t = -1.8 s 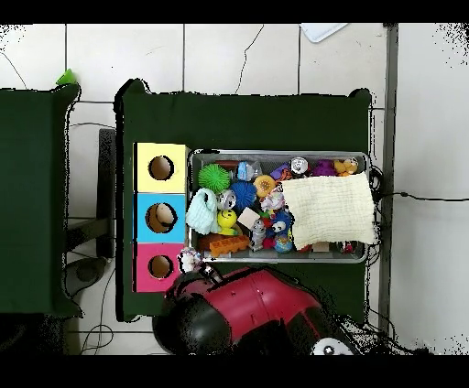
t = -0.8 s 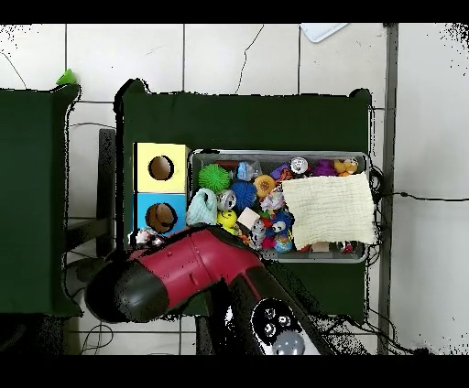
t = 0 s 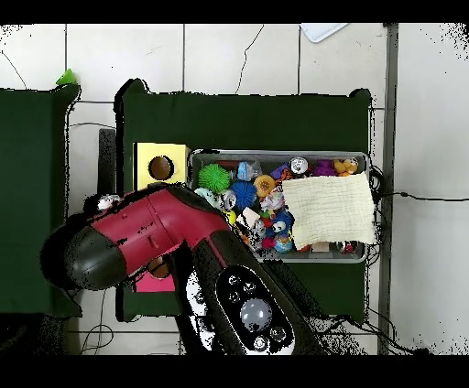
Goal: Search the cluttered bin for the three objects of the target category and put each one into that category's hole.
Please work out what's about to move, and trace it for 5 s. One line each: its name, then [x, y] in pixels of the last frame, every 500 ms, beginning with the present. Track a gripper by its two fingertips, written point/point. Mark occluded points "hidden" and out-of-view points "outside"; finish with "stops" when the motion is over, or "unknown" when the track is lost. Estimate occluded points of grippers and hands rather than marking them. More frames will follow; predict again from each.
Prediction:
crumpled multicolored paper ball: [111, 214] [114, 213] [125, 214] [133, 215] [134, 216] [134, 215] [130, 211] [125, 205] [123, 191] [121, 182] [124, 181]
gripper: [113, 216]/[113, 216] [119, 213]/[119, 213] [128, 213]/[128, 213] [136, 213]/[136, 213] [135, 214]/[135, 214] [134, 215]/[134, 215] [132, 208]/[132, 208] [129, 203]/[129, 203] [127, 188]/[127, 188] [126, 177]/[126, 177] [128, 178]/[128, 178]

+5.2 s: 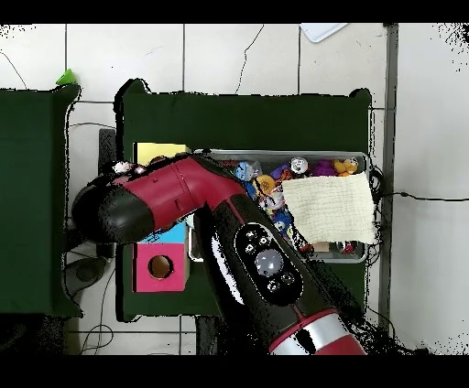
crumpled multicolored paper ball: [126, 181] [138, 175] [146, 165] [153, 163] [160, 166] [159, 168] [157, 170] [157, 172] [156, 174] [156, 173] [152, 172]
gripper: [130, 178]/[130, 178] [140, 171]/[140, 171] [151, 159]/[151, 159] [162, 159]/[162, 159] [165, 163]/[165, 163] [161, 167]/[161, 167] [158, 175]/[158, 175] [166, 188]/[166, 188] [167, 189]/[167, 189] [164, 189]/[164, 189] [153, 179]/[153, 179]

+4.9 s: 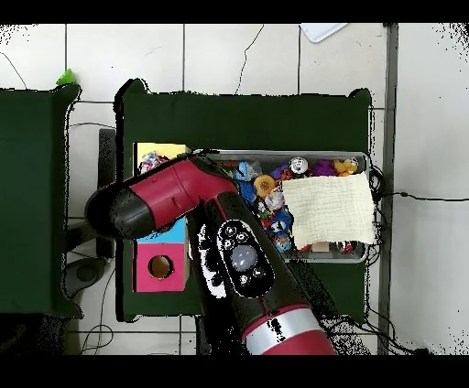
crumpled multicolored paper ball: [154, 171] [145, 174] [139, 176] [137, 177] [139, 178] [141, 179] [148, 178] [159, 174] [157, 174] [150, 175] [143, 176]
gripper: [155, 181]/[155, 181] [147, 175]/[147, 175] [143, 176]/[143, 176] [142, 177]/[142, 177] [143, 178]/[143, 178] [146, 179]/[146, 179] [158, 176]/[158, 176] [173, 171]/[173, 171] [171, 173]/[171, 173] [153, 181]/[153, 181] [140, 186]/[140, 186]

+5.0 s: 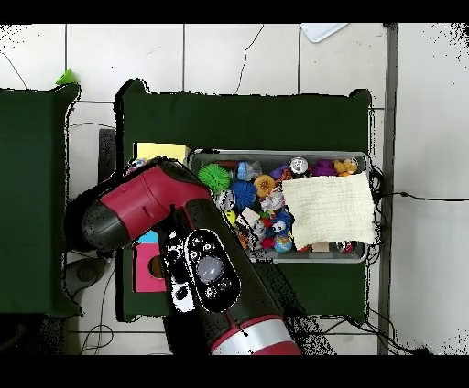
crumpled multicolored paper ball: [143, 176] [143, 176] [146, 176] [151, 175] [152, 175] [147, 172] [142, 167] [141, 162] [146, 158] [155, 151] [154, 149]
gripper: [140, 186]/[140, 186] [142, 185]/[142, 185] [150, 182]/[150, 182] [160, 176]/[160, 176] [159, 175]/[159, 175] [152, 169]/[152, 169] [145, 164]/[145, 164] [145, 158]/[145, 158] [149, 155]/[149, 155] [165, 147]/[165, 147] [164, 145]/[164, 145]

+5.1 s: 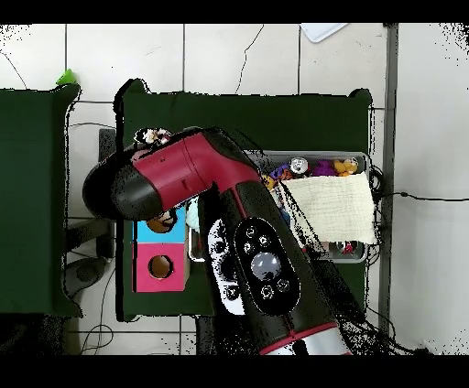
crumpled multicolored paper ball: [153, 149] [149, 158] [166, 165] [168, 167] [160, 170] [156, 172] stops
gripper: [160, 146]/[160, 146] [157, 155]/[157, 155] [174, 162]/[174, 162] [178, 163]/[178, 163] [162, 169]/[162, 169] [161, 173]/[161, 173] [162, 174]/[162, 174] [157, 177]/[167, 166] [158, 177]/[168, 164] [165, 178]/[176, 166] [171, 182]/[184, 170]

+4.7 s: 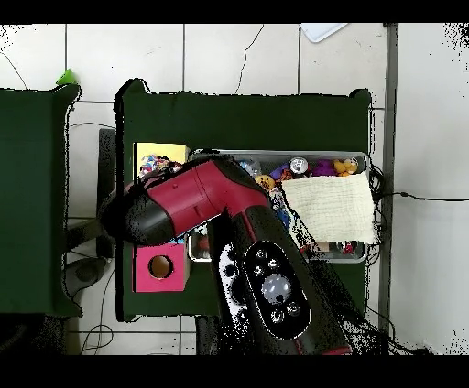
gripper: [168, 178]/[180, 166] [172, 183]/[185, 170] [191, 176]/[204, 165] [220, 173]/[233, 162] [231, 166]/[244, 155] [244, 155]/[257, 144] [262, 143]/[274, 132] [273, 144]/[284, 132] [274, 149]/[284, 136] [275, 175]/[283, 162] [279, 185]/[287, 173]

